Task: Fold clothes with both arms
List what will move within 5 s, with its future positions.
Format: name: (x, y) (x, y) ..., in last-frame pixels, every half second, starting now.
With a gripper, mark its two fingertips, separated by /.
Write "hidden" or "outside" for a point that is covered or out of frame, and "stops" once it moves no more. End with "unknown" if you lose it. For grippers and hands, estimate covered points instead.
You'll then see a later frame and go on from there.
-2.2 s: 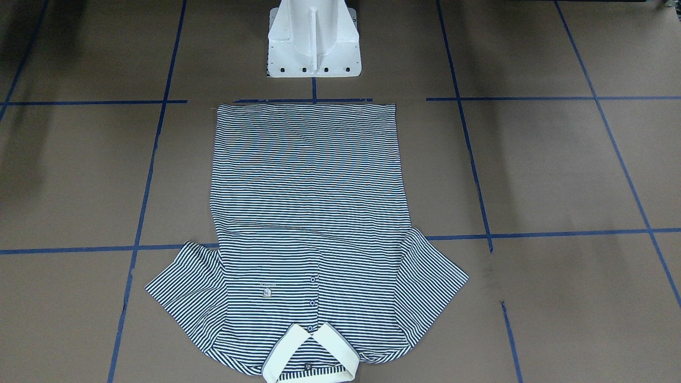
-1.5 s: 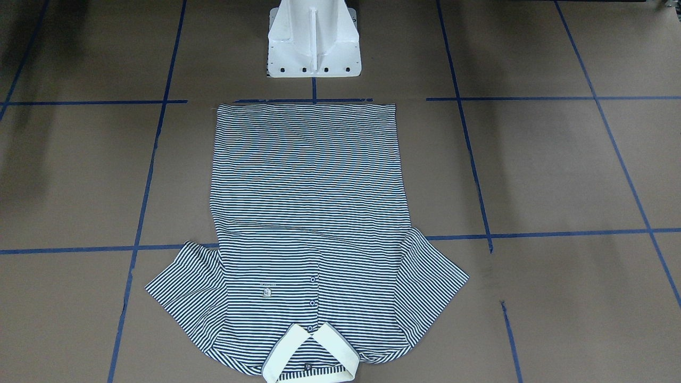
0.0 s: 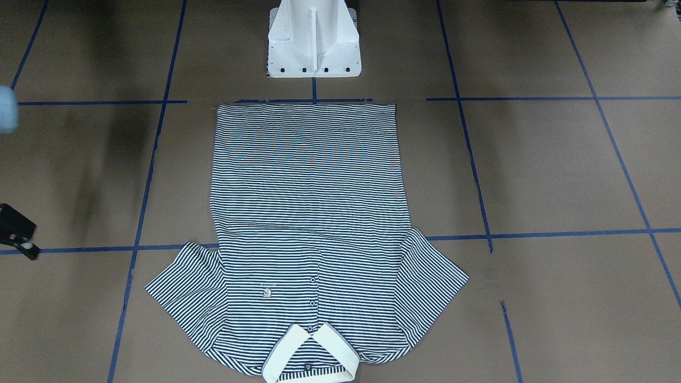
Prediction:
robot's right gripper: (34, 256)/outside (141, 291)/(109, 294) (163, 286)/(145, 287) (156, 291)/(138, 292) (155, 291)/(140, 292) (157, 290)/(141, 291) (154, 292)/(145, 292) (153, 294)/(153, 294) (174, 286)/(174, 286) (249, 278)/(249, 278) (274, 280)/(274, 279)

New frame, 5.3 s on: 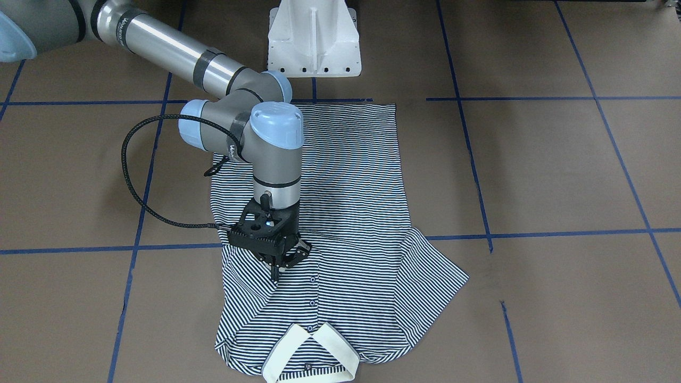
robot's left gripper: outside outside outside/(665, 191) (632, 238)/(590, 222) (526, 261)/(500, 257) (490, 279)/(467, 278) (475, 285)/(456, 286) (474, 284)/(455, 285) (474, 283)/(455, 283) (471, 282)/(453, 282) (463, 280)/(453, 280)
robot's right gripper: (278, 278)/(277, 278) (284, 281)/(265, 278) (262, 283)/(214, 283) (154, 261)/(101, 273) (100, 244)/(46, 258) (96, 243)/(42, 257) stops

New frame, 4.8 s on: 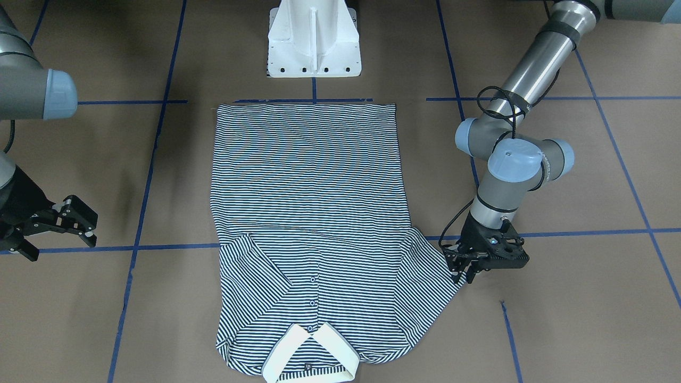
robot's left gripper: (468, 281)/(452, 281) (452, 278)/(451, 278) (422, 273)/(422, 273) (378, 271)/(377, 271) (371, 266)/(348, 267) (388, 239)/(347, 236) (403, 180)/(365, 172) (403, 119)/(371, 114) (401, 103)/(376, 101) (399, 105)/(378, 104) (396, 108)/(378, 107)
robot's right gripper: (94, 245)/(40, 258) (94, 245)/(40, 258) (94, 244)/(40, 257) (95, 244)/(41, 257) (100, 242)/(47, 255) (169, 206)/(122, 215) (233, 142)/(196, 145) (235, 108)/(202, 109) stops

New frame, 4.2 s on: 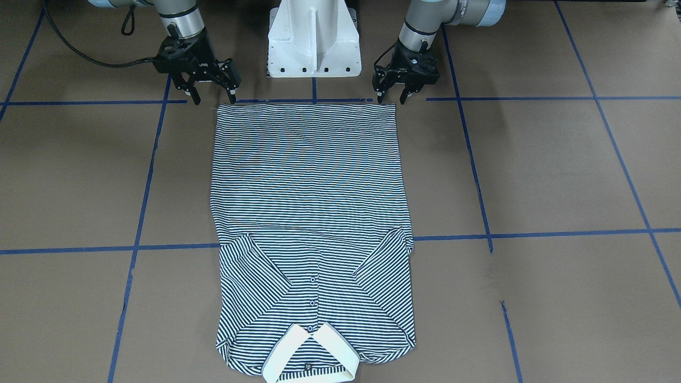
robot's left gripper: (399, 104)/(378, 103) (397, 106)/(378, 106) (392, 109)/(381, 108) (386, 109)/(386, 109) (379, 107)/(378, 107) (375, 105)/(375, 105) (374, 105)/(373, 105) (373, 105)/(373, 104) (372, 97)/(371, 97) (383, 23)/(382, 23) (391, 28)/(390, 28)
robot's right gripper: (233, 104)/(201, 105) (234, 105)/(201, 106) (233, 105)/(200, 106) (232, 107)/(201, 108) (228, 109)/(205, 107) (230, 107)/(213, 106) (232, 112)/(215, 111) (225, 115)/(224, 115) (225, 106)/(225, 105) (204, 40)/(203, 40) (208, 40)/(207, 40)

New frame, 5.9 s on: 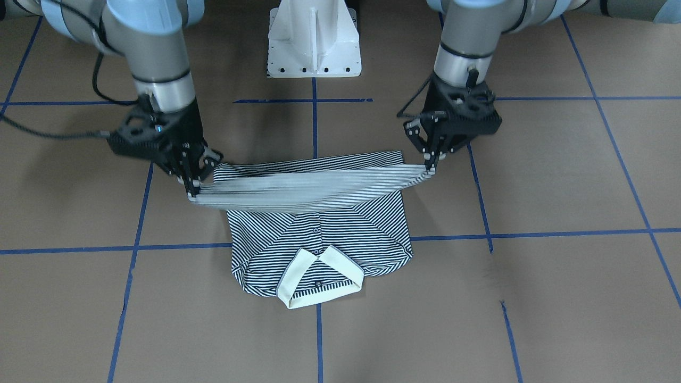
robot's left gripper: (431, 182)/(430, 182) (430, 244)/(430, 244) (423, 253)/(423, 253) (420, 249)/(419, 250) (419, 249)/(418, 249) (434, 236)/(406, 233) (449, 203)/(411, 195) (417, 169)/(394, 166) (398, 164)/(394, 163) stops
robot's right gripper: (201, 212)/(200, 212) (223, 265)/(223, 265) (220, 275)/(219, 275) (206, 285)/(205, 284) (205, 287)/(201, 286) (216, 285)/(183, 284) (194, 252)/(148, 257) (192, 243)/(146, 249) stops

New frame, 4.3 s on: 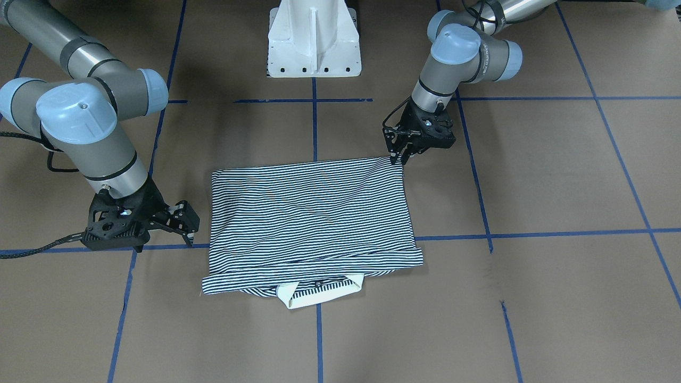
striped polo shirt: (313, 227) (313, 227) (313, 227) (313, 227) (324, 231) (355, 248) (388, 266) (393, 267) (398, 269) (403, 270) (404, 270)
robot's left gripper: (400, 163)/(393, 163) (403, 163)/(393, 163) (399, 160)/(389, 160) (395, 161)/(393, 160) (419, 183)/(419, 183) (484, 253)/(484, 253) (507, 316)/(507, 316) (529, 319)/(512, 316) (545, 310)/(500, 300) stops
robot's right gripper: (191, 244)/(145, 250) (190, 245)/(144, 250) (190, 245)/(144, 250) (190, 245)/(144, 250) (190, 245)/(144, 250) (191, 245)/(146, 250) (191, 246)/(145, 251) (227, 249)/(184, 248) (292, 269)/(264, 261) (317, 276)/(296, 268) (323, 277)/(303, 269)

